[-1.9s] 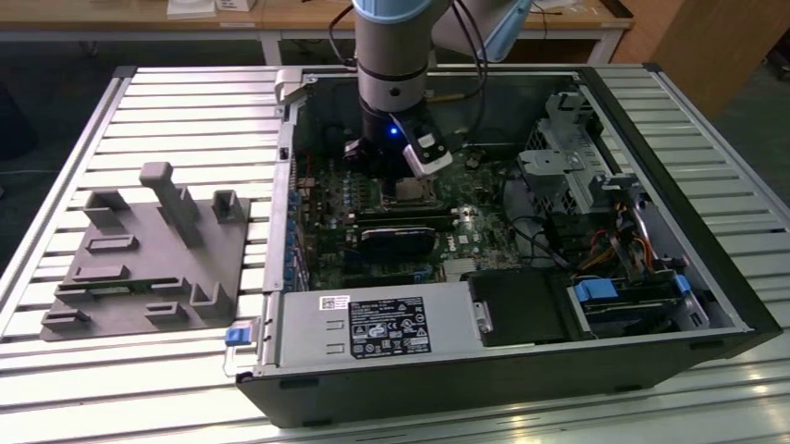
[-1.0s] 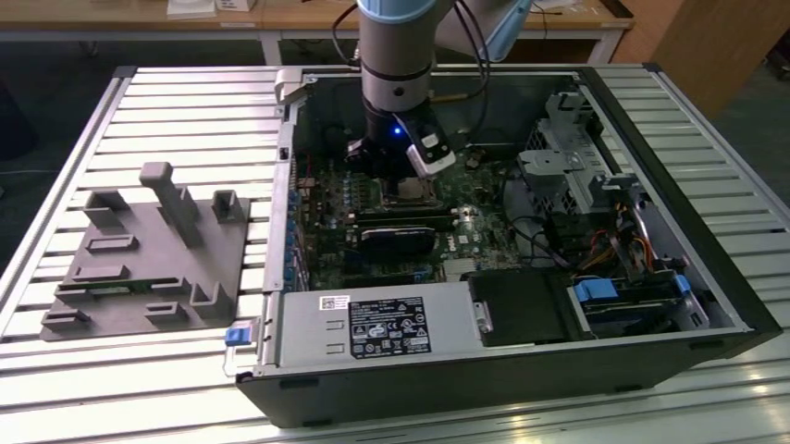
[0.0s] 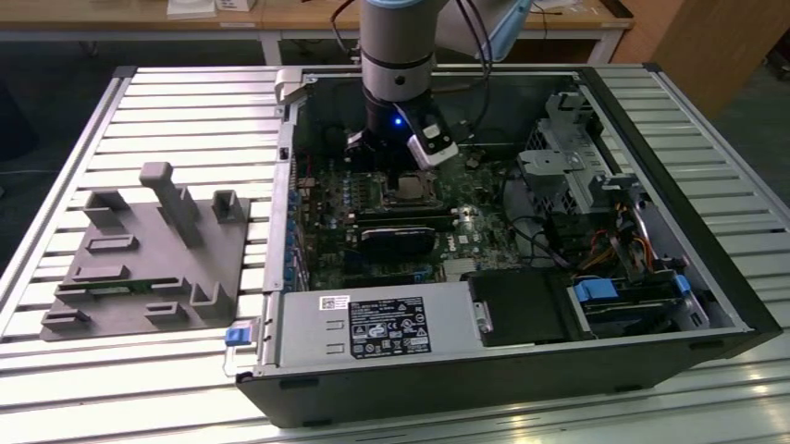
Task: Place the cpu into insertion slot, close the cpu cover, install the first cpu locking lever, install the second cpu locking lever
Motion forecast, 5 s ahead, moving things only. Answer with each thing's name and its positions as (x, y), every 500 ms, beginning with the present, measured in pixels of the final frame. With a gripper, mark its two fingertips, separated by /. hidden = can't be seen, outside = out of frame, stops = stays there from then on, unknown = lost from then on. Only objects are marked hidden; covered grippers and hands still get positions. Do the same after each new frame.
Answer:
gripper: (395, 192)/(395, 192) (395, 190)/(395, 190) (402, 189)/(402, 189) (408, 189)/(408, 189) (409, 184)/(408, 184) (409, 181)/(409, 181) (409, 180)/(409, 180) (409, 180)/(409, 180) (407, 180)/(407, 180) (401, 180)/(400, 180) (391, 181)/(391, 181)

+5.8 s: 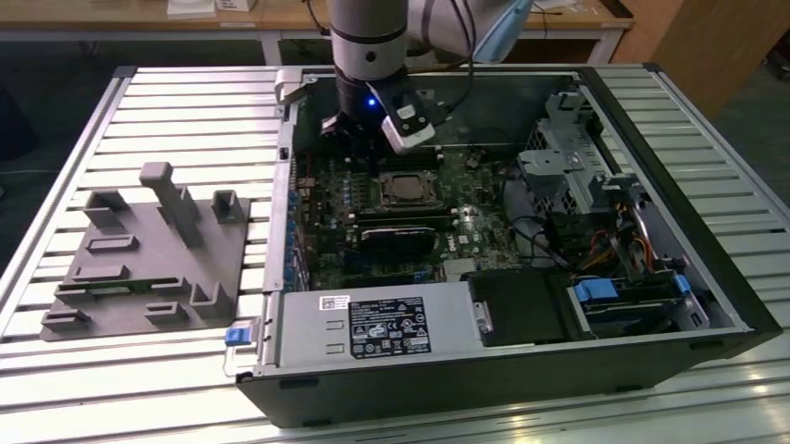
metal cpu locking lever: (372, 160) (372, 160) (372, 160) (373, 160) (377, 159) (383, 160) (390, 161) (395, 162) stops
gripper: (377, 182)/(376, 182) (370, 179)/(369, 179) (366, 171)/(365, 171) (364, 162)/(363, 162) (363, 159)/(363, 159) (365, 159)/(365, 159) (376, 158)/(375, 158) (389, 158)/(388, 158) (399, 157)/(399, 157) (406, 157)/(405, 157) (406, 157)/(406, 157)

